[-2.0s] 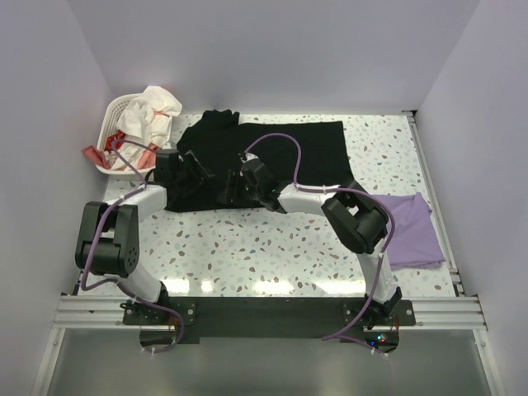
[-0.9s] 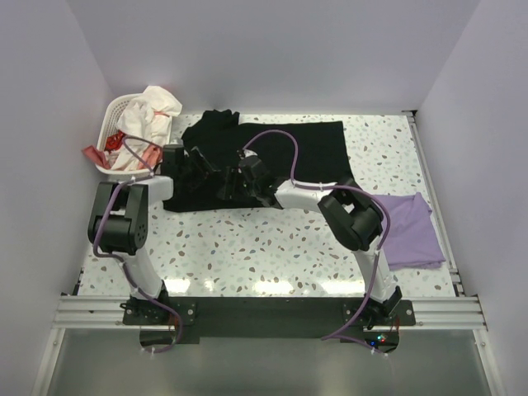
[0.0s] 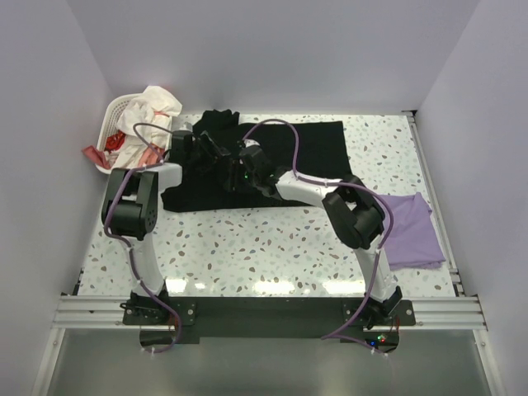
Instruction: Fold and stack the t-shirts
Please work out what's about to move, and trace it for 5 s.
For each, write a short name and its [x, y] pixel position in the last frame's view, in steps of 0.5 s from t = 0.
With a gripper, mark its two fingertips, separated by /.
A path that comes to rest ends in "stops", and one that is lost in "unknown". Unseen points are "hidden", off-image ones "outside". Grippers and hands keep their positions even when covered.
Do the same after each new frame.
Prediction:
robot's left gripper: [217, 164]/[229, 152] [223, 157]/[234, 145] [225, 151]/[236, 139] [208, 142]/[221, 129] [199, 166]/[213, 153] [194, 186]/[204, 176] [187, 194]/[194, 187] [182, 203]/[188, 197] stops
robot's right gripper: [225, 186]/[235, 186] [228, 182]/[235, 182] [221, 195]/[227, 194] [220, 183]/[226, 182] [227, 164]/[235, 162] [232, 167]/[241, 165] [232, 165]/[237, 164] [230, 163]/[231, 163] [228, 167]/[237, 164] [233, 167]/[234, 167] [230, 160]/[231, 160]

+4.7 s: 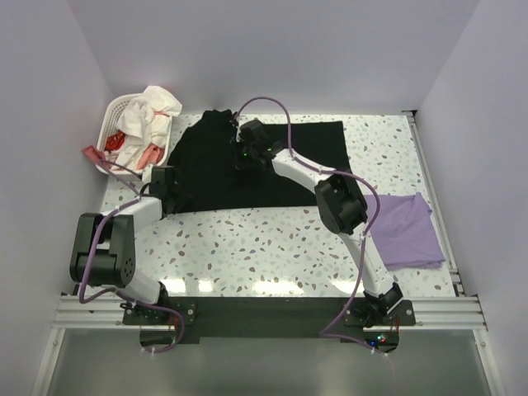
black t-shirt: [257, 164] [257, 164] [257, 164] [257, 164] [257, 165] [256, 171] [255, 183] [259, 198] [261, 204] [258, 202] [252, 200]
robot's left gripper: [182, 204]/[188, 198] [181, 204]/[188, 197] [179, 206]/[188, 196] [174, 196]/[184, 184] [179, 201]/[183, 196] [169, 207]/[171, 205] [165, 223]/[167, 221] [164, 241]/[166, 237] [168, 212]/[172, 205] [182, 220]/[187, 214] [169, 224]/[174, 217]
robot's right gripper: [232, 163]/[232, 162] [233, 163]/[233, 163] [236, 167]/[241, 166] [255, 155]/[274, 154] [306, 182]/[325, 187] [313, 191]/[332, 198] [315, 207]/[333, 217] [324, 234]/[343, 246] [330, 221]/[351, 233] [322, 221]/[343, 230] [314, 212]/[336, 221]

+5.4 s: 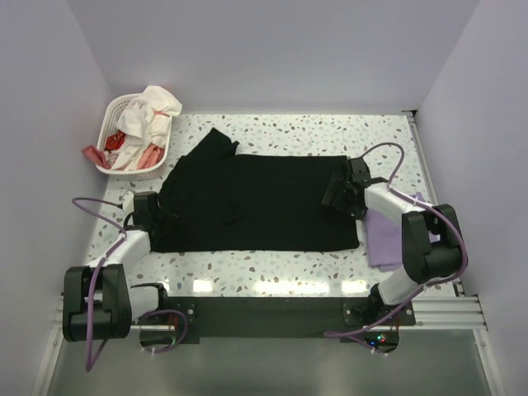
robot's left gripper: [169, 224]/[173, 218] [169, 221]/[175, 212] [188, 141]/[200, 135] [199, 127]/[212, 125] [203, 131]/[214, 131] [209, 130]/[212, 130] [202, 126]/[214, 126] [204, 124]/[214, 123] [208, 128]/[212, 127] [210, 129]/[210, 129] [206, 111]/[206, 111]
robot's right gripper: [326, 206]/[348, 215] [326, 197]/[348, 206] [318, 159]/[338, 169] [311, 151]/[330, 158] [309, 150]/[327, 157] [309, 150]/[327, 156] [309, 151]/[327, 157] [309, 153]/[327, 160] [309, 153]/[327, 160] [316, 152]/[333, 159] [332, 147]/[345, 153]

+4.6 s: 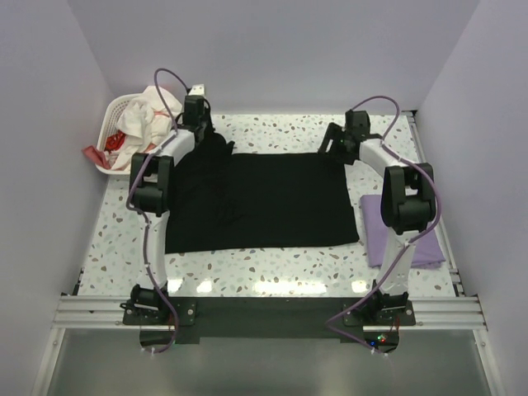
black t-shirt: [251, 197] [250, 196] [250, 196] [249, 196] [249, 195] [249, 196] [251, 202] [253, 210] [254, 214] stops
robot's left gripper: [208, 124]/[208, 124] [206, 115]/[206, 115] [206, 116]/[206, 116] [204, 115]/[204, 115] [197, 113]/[197, 113] [191, 121]/[191, 121] [185, 149]/[185, 149] [177, 172]/[177, 172] [168, 190]/[168, 190] [161, 191]/[161, 191] [162, 204]/[162, 204]
robot's right gripper: [320, 151]/[337, 158] [334, 147]/[346, 152] [338, 149]/[344, 152] [340, 150]/[340, 150] [342, 151]/[342, 151] [348, 153]/[348, 153] [352, 164]/[352, 164] [354, 178]/[354, 178] [355, 188]/[355, 188] [355, 193]/[355, 193] [355, 196]/[355, 196]

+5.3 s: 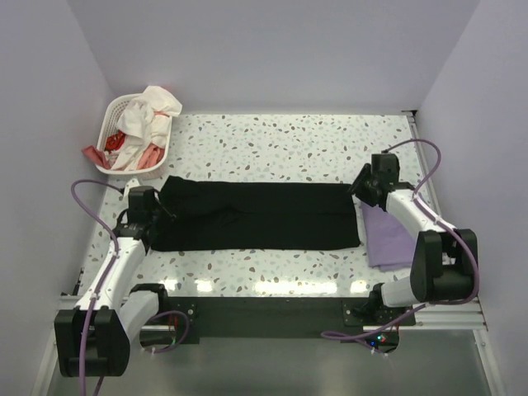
black t-shirt: [254, 215] [254, 215] [254, 215] [254, 215] [256, 213] [259, 206] [262, 200] [266, 199] [266, 199] [263, 194] [254, 184]
robot's left gripper: [169, 217]/[169, 217] [173, 219]/[173, 219] [170, 229]/[179, 220] [196, 212]/[201, 208] [205, 209]/[209, 206] [217, 176]/[220, 174] [243, 148]/[250, 144] [257, 137]/[270, 131] [240, 157]/[248, 154] [248, 207]/[253, 205] [230, 182]/[235, 180]
robot's right gripper: [350, 190]/[359, 196] [322, 193]/[332, 197] [312, 197]/[322, 200] [315, 189]/[326, 191] [313, 200]/[324, 202] [309, 221]/[319, 226] [265, 260]/[275, 263] [259, 230]/[270, 232] [298, 217]/[311, 217] [290, 234]/[302, 231] [271, 226]/[283, 224]

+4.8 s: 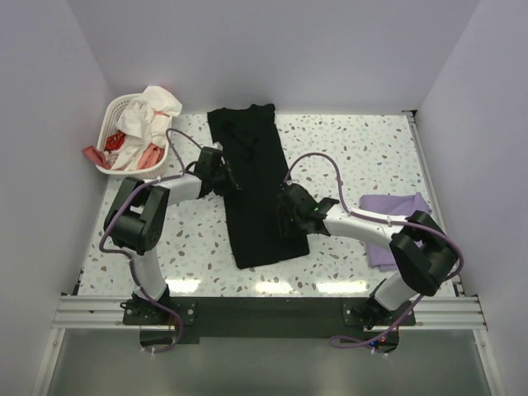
robot's left gripper: [236, 190]/[240, 188] [227, 190]/[233, 187] [230, 228]/[231, 228] [226, 235]/[228, 235] [223, 247]/[225, 246] [223, 254]/[225, 253] [222, 256]/[224, 255] [221, 252]/[224, 252] [224, 261]/[226, 261] [218, 250]/[224, 248] [214, 258]/[222, 255]
robot's right gripper: [281, 233]/[293, 231] [271, 222]/[281, 222] [276, 236]/[281, 236] [281, 242]/[286, 242] [285, 248]/[290, 248] [288, 248]/[293, 248] [290, 251]/[295, 252] [294, 253]/[299, 253] [295, 254]/[300, 254] stops

